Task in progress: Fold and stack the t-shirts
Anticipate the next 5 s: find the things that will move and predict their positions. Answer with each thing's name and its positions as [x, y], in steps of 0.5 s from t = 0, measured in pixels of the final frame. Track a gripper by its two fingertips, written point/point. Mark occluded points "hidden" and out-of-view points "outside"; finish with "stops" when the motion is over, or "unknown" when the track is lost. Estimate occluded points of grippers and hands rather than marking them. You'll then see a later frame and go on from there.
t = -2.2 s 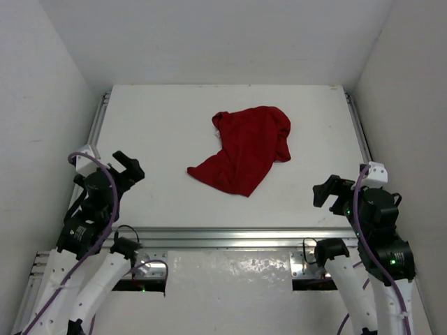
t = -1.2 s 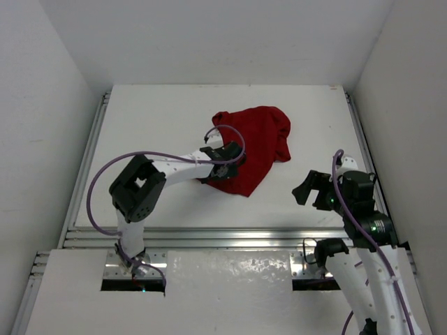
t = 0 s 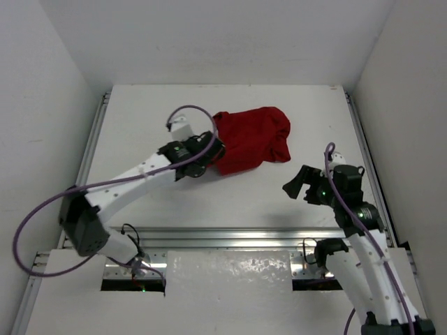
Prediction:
red t-shirt: [248, 141] [224, 155] [221, 156] [228, 158] [234, 162] [232, 167] stops
robot's left gripper: [190, 156]/[190, 156] [157, 166]/[157, 166] [157, 168]/[157, 168] [147, 124]/[147, 124] [142, 103]/[142, 103] [193, 123]/[193, 123] [185, 128]/[185, 128] [180, 131]/[180, 131] stops
robot's right gripper: [284, 187]/[305, 192] [268, 185]/[285, 191] [254, 174]/[264, 177] [280, 146]/[280, 146] [316, 139]/[316, 139] [270, 149]/[292, 149] [254, 188]/[264, 187] [244, 179]/[252, 178] [245, 182]/[254, 181] [249, 181]/[252, 181] [251, 172]/[251, 172]

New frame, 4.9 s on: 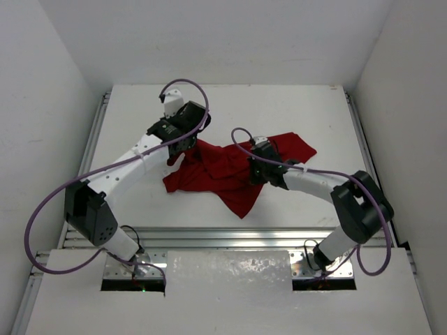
red t-shirt: [234, 169] [231, 165] [233, 144] [225, 144] [202, 150] [220, 165] [226, 170] stops
robot's left gripper: [177, 131]/[177, 131] [169, 107]/[169, 107] [144, 74]/[144, 74] [106, 66]/[106, 66] [131, 37]/[131, 37] [179, 94]/[179, 94] [159, 76]/[181, 73] [136, 95]/[147, 86] [167, 114]/[173, 107] [164, 121]/[170, 115] [168, 117]/[169, 115]
robot's right gripper: [250, 179]/[250, 179] [274, 127]/[274, 127] [338, 94]/[338, 94] [376, 99]/[376, 99] [320, 102]/[320, 102] [288, 111]/[288, 111] [284, 107]/[300, 110] [269, 104]/[284, 106] stops

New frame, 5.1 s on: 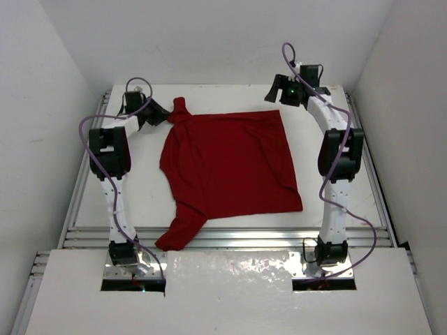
red t-shirt: [226, 170] [226, 170] [226, 170] [225, 168] [223, 165] [224, 148] [221, 131] [212, 133] [207, 166] [208, 187] [222, 185]
robot's left gripper: [168, 116]/[171, 114] [168, 120]/[172, 115] [169, 121]/[169, 121] [168, 121]/[168, 121] [164, 98]/[164, 98] [148, 53]/[148, 53] [113, 25]/[113, 25] [66, 6]/[66, 6] outside [104, 18]/[104, 18] [183, 80]/[183, 80]
robot's right gripper: [267, 99]/[282, 101] [269, 109]/[282, 114] [271, 106]/[283, 111] [276, 111]/[276, 111] [274, 107]/[274, 107] [292, 76]/[292, 76] [349, 65]/[349, 65] [383, 90]/[383, 90] [421, 113]/[421, 113] [339, 96]/[339, 96] [301, 98]/[301, 98]

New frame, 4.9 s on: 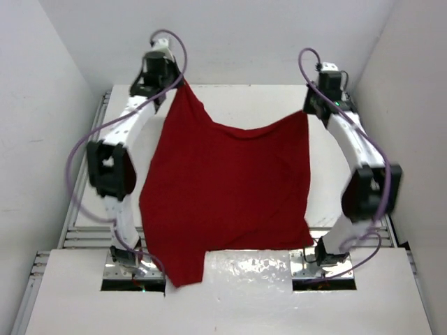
red t-shirt: [221, 188] [230, 168] [231, 167] [231, 169] [233, 174] [233, 177] stops
robot's left gripper: [181, 75]/[181, 75] [185, 79]/[185, 79] [185, 75]/[185, 75] [174, 89]/[174, 89] [164, 114]/[164, 114] [162, 132]/[162, 132] [148, 149]/[167, 137] [150, 128]/[167, 119] [164, 133]/[182, 127] [190, 134]/[202, 134] [197, 139]/[197, 139]
robot's right gripper: [306, 105]/[306, 105] [295, 107]/[295, 107] [302, 100]/[302, 100] [303, 112]/[303, 112] [309, 126]/[309, 126] [312, 136]/[312, 136] [303, 133]/[319, 140] [283, 126]/[299, 130] [234, 145]/[248, 140] [244, 158]/[257, 152] [245, 158]/[257, 152]

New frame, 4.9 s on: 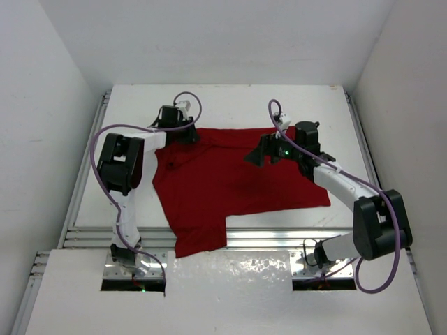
red t-shirt: [233, 178] [233, 178] [233, 179] [233, 179] [233, 179] [233, 179] [233, 179] [233, 177] [234, 170] [233, 161] [233, 161]
robot's left gripper: [196, 139]/[198, 139] [204, 147]/[204, 147] [202, 171]/[221, 169] [164, 124]/[184, 115] [170, 129]/[184, 126] [171, 132]/[172, 132] [171, 132]/[171, 132] [170, 132]/[170, 132] [167, 125]/[167, 125] [167, 115]/[171, 114] [155, 109]/[174, 101]
robot's right gripper: [245, 158]/[257, 152] [246, 158]/[258, 151] [249, 156]/[263, 152] [267, 127]/[283, 129] [279, 125]/[295, 127] [285, 124]/[302, 126] [295, 122]/[308, 123] [304, 127]/[304, 127] [307, 121]/[307, 121] [307, 118]/[313, 119] [296, 113]/[312, 120]

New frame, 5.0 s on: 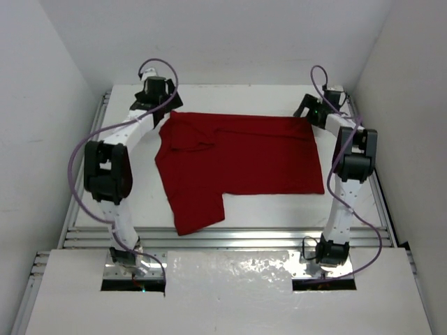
robot's left gripper: [156, 110]/[176, 102] [152, 155]/[171, 144] [169, 194]/[186, 184] [172, 233]/[186, 227] [172, 234]/[186, 228] [171, 230]/[186, 225] [174, 218]/[185, 214] [183, 208]/[183, 208] [177, 196]/[194, 189] [165, 201]/[179, 194] [163, 210]/[172, 204]
robot's right gripper: [295, 114]/[311, 122] [287, 113]/[306, 120] [286, 156]/[307, 164] [283, 166]/[303, 171] [280, 168]/[300, 172] [280, 167]/[300, 171] [279, 168]/[298, 171] [278, 171]/[298, 176] [279, 172]/[299, 177] [276, 172]/[296, 177] [276, 171]/[295, 175]

